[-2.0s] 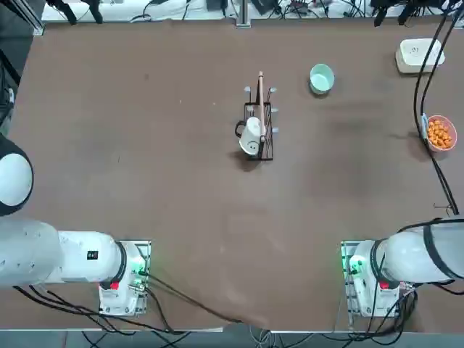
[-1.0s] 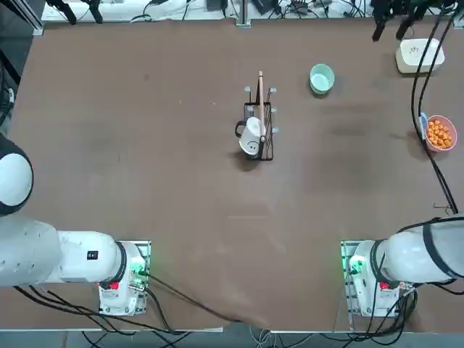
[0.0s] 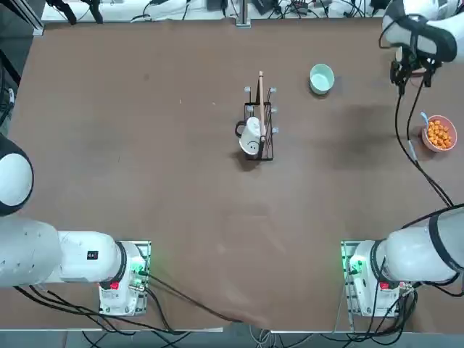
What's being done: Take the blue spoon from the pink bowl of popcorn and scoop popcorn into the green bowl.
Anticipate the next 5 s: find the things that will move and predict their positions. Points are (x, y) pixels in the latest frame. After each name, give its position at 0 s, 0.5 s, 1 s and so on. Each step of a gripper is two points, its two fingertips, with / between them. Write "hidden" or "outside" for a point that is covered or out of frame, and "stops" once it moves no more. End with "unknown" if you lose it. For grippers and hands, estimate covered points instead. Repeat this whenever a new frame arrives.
right gripper: (402, 94)/(427, 87) (420, 109)/(444, 101) (417, 113)/(441, 106) (415, 118)/(437, 111) (414, 117)/(435, 110) (415, 119)/(434, 112) (418, 120)/(434, 114) (419, 121)/(432, 115) (421, 121)/(430, 117) stops

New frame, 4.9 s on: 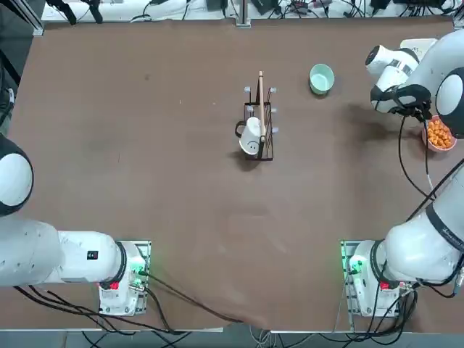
right gripper: (422, 121)/(429, 118) (422, 120)/(428, 117) (423, 117)/(428, 114) (423, 112)/(428, 109) (420, 104)/(426, 102) (412, 94)/(417, 91) (384, 78)/(389, 75) (358, 70)/(363, 67) (339, 64)/(344, 61) (328, 63)/(333, 60) (320, 64)/(326, 61)

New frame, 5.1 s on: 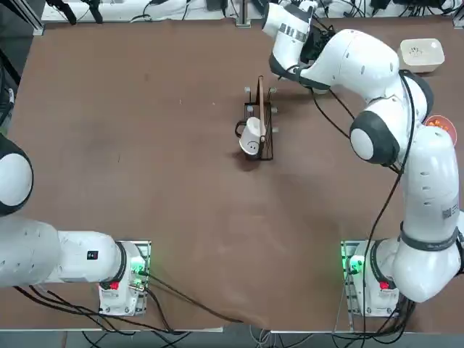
blue spoon: hidden hidden hidden hidden (314, 69) (322, 65) (339, 72) (364, 78) (388, 87) hidden hidden
right gripper: (319, 64)/(324, 61) (315, 65)/(320, 62) (310, 64)/(315, 61) (311, 63)/(316, 60) (311, 62)/(317, 59) (322, 53)/(328, 51) (339, 61)/(347, 59) (362, 71)/(369, 69) (384, 82)/(390, 80) (420, 99)/(426, 96) (432, 111)/(439, 108)

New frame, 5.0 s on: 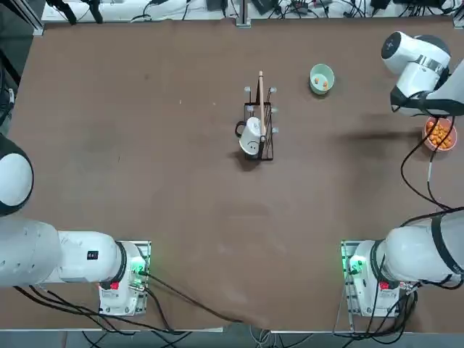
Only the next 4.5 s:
right gripper: (432, 111)/(439, 108) (432, 124)/(436, 120) (432, 129)/(436, 124) (431, 130)/(436, 123) (424, 130)/(439, 122) (413, 122)/(437, 117) (406, 103)/(431, 101) (396, 73)/(421, 74) (390, 43)/(415, 47) (392, 29)/(418, 33)

